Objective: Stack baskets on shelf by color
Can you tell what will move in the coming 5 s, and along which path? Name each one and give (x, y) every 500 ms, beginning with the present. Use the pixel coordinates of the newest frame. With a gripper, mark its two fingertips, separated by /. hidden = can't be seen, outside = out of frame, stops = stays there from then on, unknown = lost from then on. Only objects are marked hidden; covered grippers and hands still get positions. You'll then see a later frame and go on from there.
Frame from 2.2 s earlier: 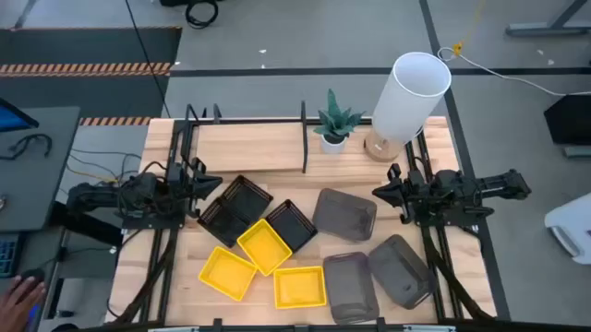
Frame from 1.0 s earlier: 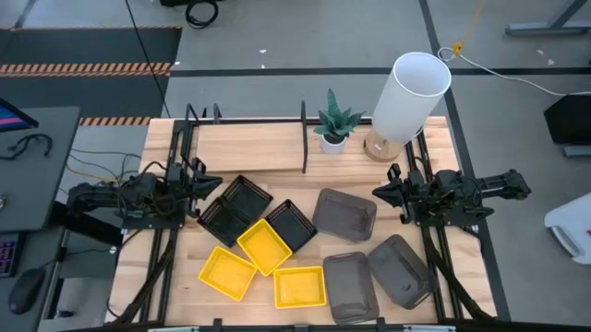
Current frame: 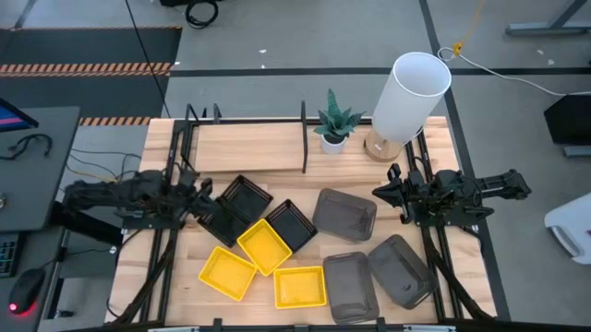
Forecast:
robot's left gripper: (223, 211)/(223, 211) (217, 238)/(216, 239) (215, 261)/(214, 262) (214, 271)/(213, 272) (216, 284)/(215, 285) (216, 289)/(215, 292) (213, 284)/(212, 285) (218, 280)/(215, 287) (220, 280)/(215, 291) (225, 279)/(221, 289) (225, 280)/(221, 288)

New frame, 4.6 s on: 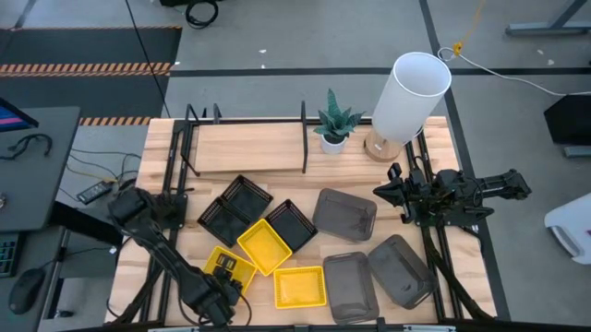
yellow basket: (228, 272) (229, 271) (227, 271) (226, 268) (236, 263) (250, 256) (260, 250) (260, 246) stops
robot's left gripper: (225, 279)/(221, 288) (225, 281)/(222, 288) (219, 282)/(219, 282) (214, 288)/(214, 288) (231, 272)/(231, 272) (249, 259)/(249, 259) (252, 254)/(252, 254) stops

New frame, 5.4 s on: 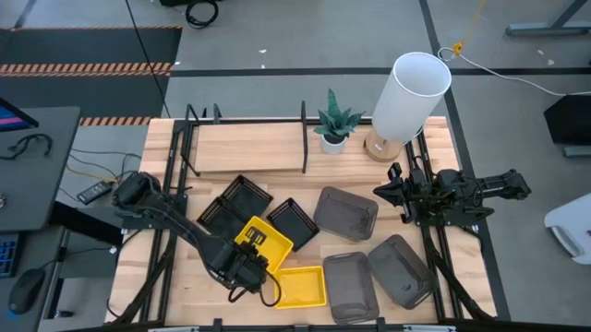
robot's left gripper: (252, 254)/(250, 258) (255, 255)/(247, 266) (252, 257)/(246, 267) (251, 258)/(249, 260) (252, 261)/(252, 261) (249, 261)/(249, 262) (253, 260)/(248, 268) (263, 266)/(256, 279) (277, 309)/(269, 318) (282, 300)/(272, 305) (285, 292)/(275, 295)

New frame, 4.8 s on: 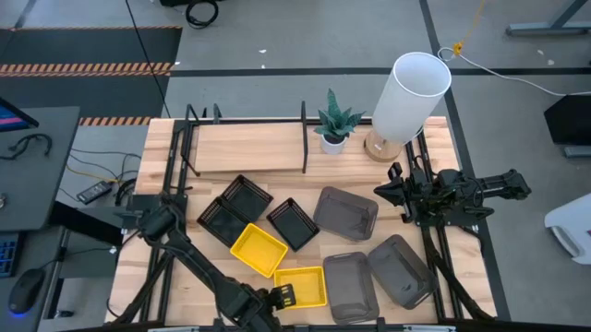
yellow basket: (259, 249) (259, 249) (257, 249) (257, 249) (257, 249) (257, 250) (258, 251) (262, 255) (268, 261) (277, 271) (278, 269)
yellow basket: (259, 249) (259, 249) (257, 249) (257, 249) (257, 249) (257, 250) (258, 251) (262, 255) (268, 261) (277, 271) (278, 269)
yellow basket: (300, 287) (300, 287) (294, 290) (292, 283) (267, 262) (262, 253) (259, 247) (262, 253) (268, 261) (277, 271) (278, 269)
robot's left gripper: (284, 296)/(274, 299) (283, 294)/(276, 295) (276, 299)/(275, 299) (281, 302)/(280, 302) (256, 284)/(256, 284) (266, 262)/(267, 262) (271, 262)/(271, 262) (277, 268)/(278, 269) (285, 275)/(292, 281) (289, 286)/(297, 294) (294, 285)/(300, 293)

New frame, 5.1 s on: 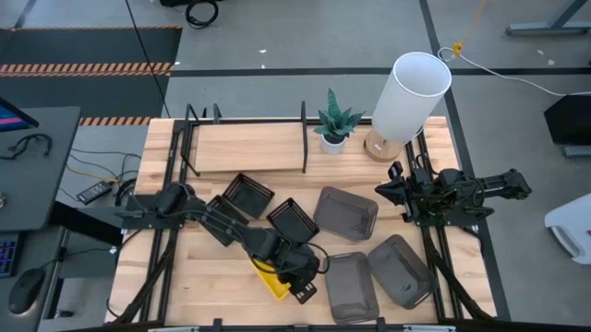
black basket: (293, 224) (293, 224) (293, 224) (293, 224) (292, 224) (291, 225) (285, 219) (264, 203) (253, 192) (249, 192) (247, 199)
robot's left gripper: (295, 285)/(301, 293) (304, 266)/(309, 273) (304, 239)/(309, 246) (303, 240)/(310, 250) (301, 241)/(307, 249) (300, 246)/(300, 246) (296, 237)/(297, 237) (272, 222)/(273, 222) (259, 208)/(260, 209) (263, 209)/(263, 209) (264, 214)/(265, 215)

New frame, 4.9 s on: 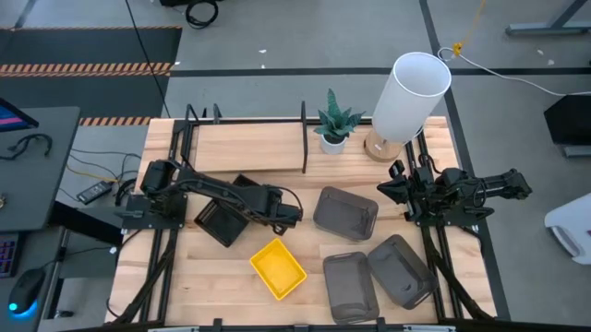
black basket: (221, 221) (221, 221) (221, 221) (221, 221) (221, 221) (221, 221) (220, 221) (233, 204) (243, 197) (250, 200) (252, 203)
robot's left gripper: (263, 214)/(264, 214) (263, 212)/(269, 217) (242, 218)/(246, 223) (231, 229)/(234, 231) (234, 231)/(245, 238) (234, 234)/(240, 239) (232, 239)/(233, 239) (246, 218)/(247, 219) (262, 203)/(263, 204) (262, 216)/(263, 217) (263, 213)/(270, 220)

